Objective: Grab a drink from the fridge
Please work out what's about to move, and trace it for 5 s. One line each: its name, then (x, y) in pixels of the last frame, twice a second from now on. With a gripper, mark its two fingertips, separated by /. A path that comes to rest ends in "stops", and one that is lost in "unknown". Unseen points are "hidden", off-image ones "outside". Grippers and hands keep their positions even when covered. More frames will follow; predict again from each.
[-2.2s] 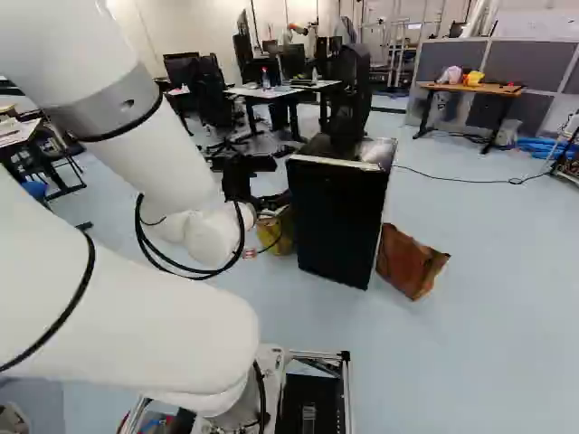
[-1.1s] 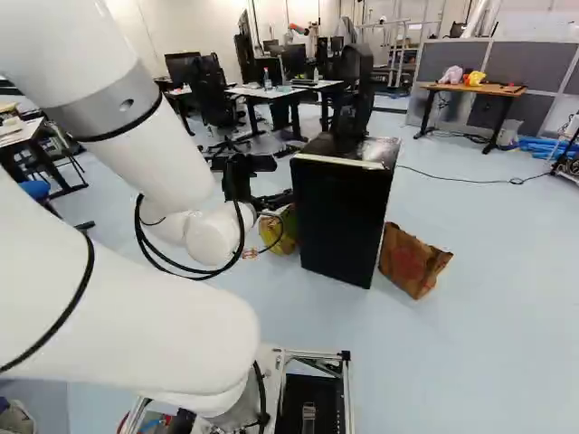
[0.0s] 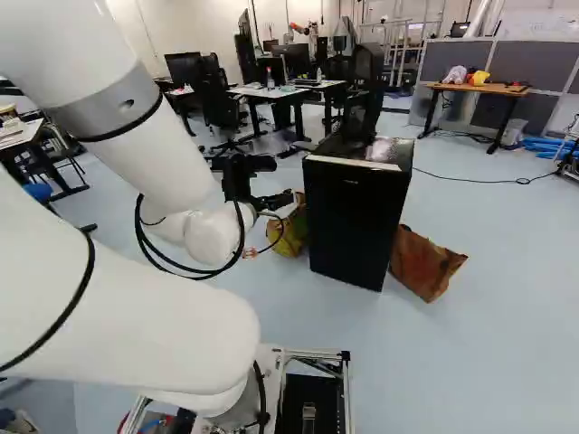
black mini fridge door: (352, 222) (352, 223) (339, 223) (325, 224) (317, 224) (312, 226) stops
black gripper with orange fingertips: (256, 182)/(293, 193) (256, 182)/(293, 193) (256, 182)/(293, 193) (256, 182)/(293, 193) (256, 182)/(293, 193) (256, 182)/(293, 193) (251, 181)/(289, 191) (245, 179)/(282, 189) (238, 178)/(275, 188) (230, 178)/(269, 187) (223, 178)/(262, 187)

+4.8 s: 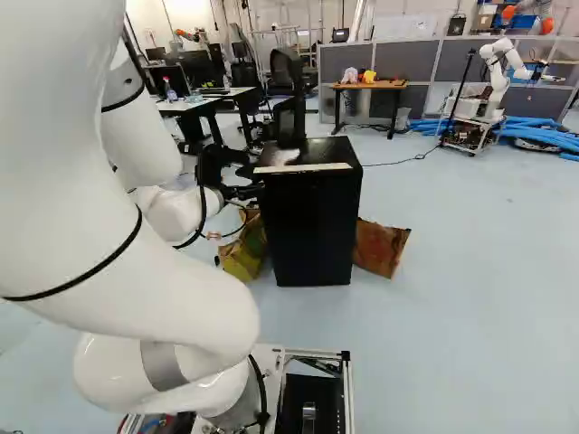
black gripper with orange fingertips: (225, 177)/(264, 186) (220, 178)/(259, 187) (219, 180)/(257, 190) (222, 180)/(258, 191) (226, 181)/(260, 192) (234, 182)/(262, 191) (240, 184)/(264, 194) (245, 184)/(267, 196) (247, 182)/(268, 194) (250, 179)/(270, 192) (252, 178)/(273, 191)

